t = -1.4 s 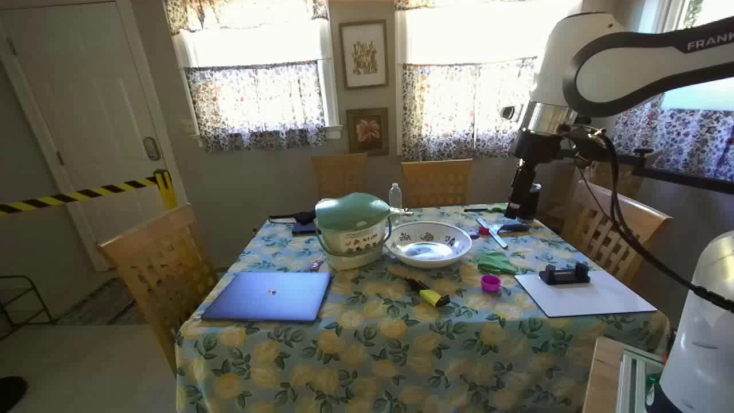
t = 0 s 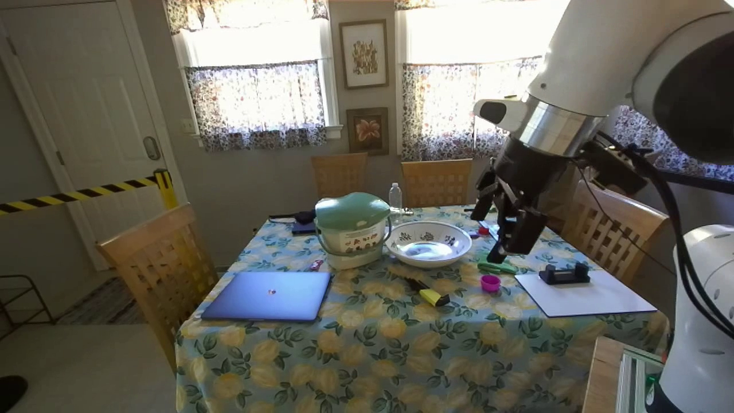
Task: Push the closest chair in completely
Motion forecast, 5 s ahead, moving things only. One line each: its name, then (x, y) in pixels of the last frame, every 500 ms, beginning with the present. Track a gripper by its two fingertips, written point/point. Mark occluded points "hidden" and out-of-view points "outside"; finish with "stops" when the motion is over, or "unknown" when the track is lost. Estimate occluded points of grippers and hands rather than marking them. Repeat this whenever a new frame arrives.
gripper: (477, 219)/(491, 257) (472, 269)/(510, 326) (466, 291)/(511, 354) outside outside outside outside outside outside outside outside

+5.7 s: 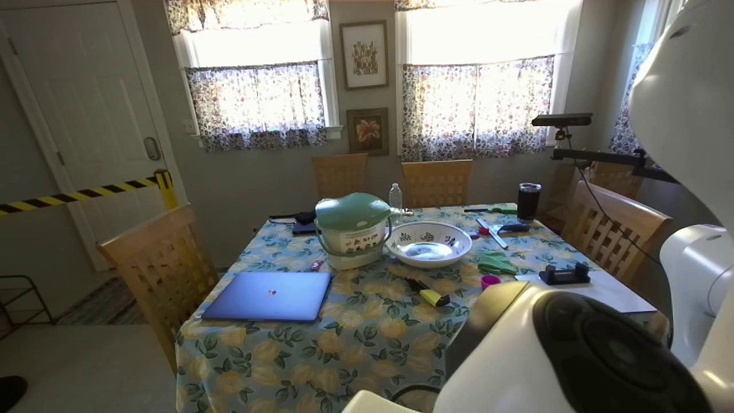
wooden lattice-back chair: hidden hidden hidden (333, 403) (304, 392) (315, 380) (325, 367) (328, 369) (324, 365) (317, 357) (317, 356)
gripper: outside outside outside (294, 397)/outside (305, 364)/(301, 380) (313, 339)/(308, 353) (323, 317)/(319, 328) (328, 326)/(324, 338) (319, 319)/(317, 331) (305, 296)/(303, 307) (304, 301)/(303, 312)

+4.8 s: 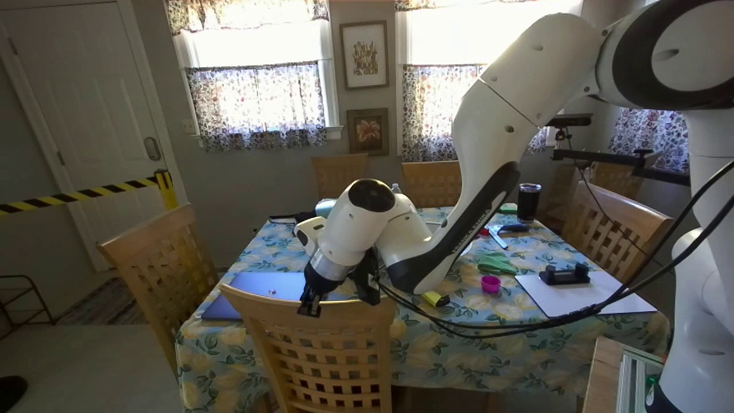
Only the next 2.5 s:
gripper: (304, 301)/(302, 312) (308, 301)/(307, 311) (313, 298)/(313, 309) (332, 307)/(334, 332) (329, 288)/(321, 319) (367, 250)/(347, 275)

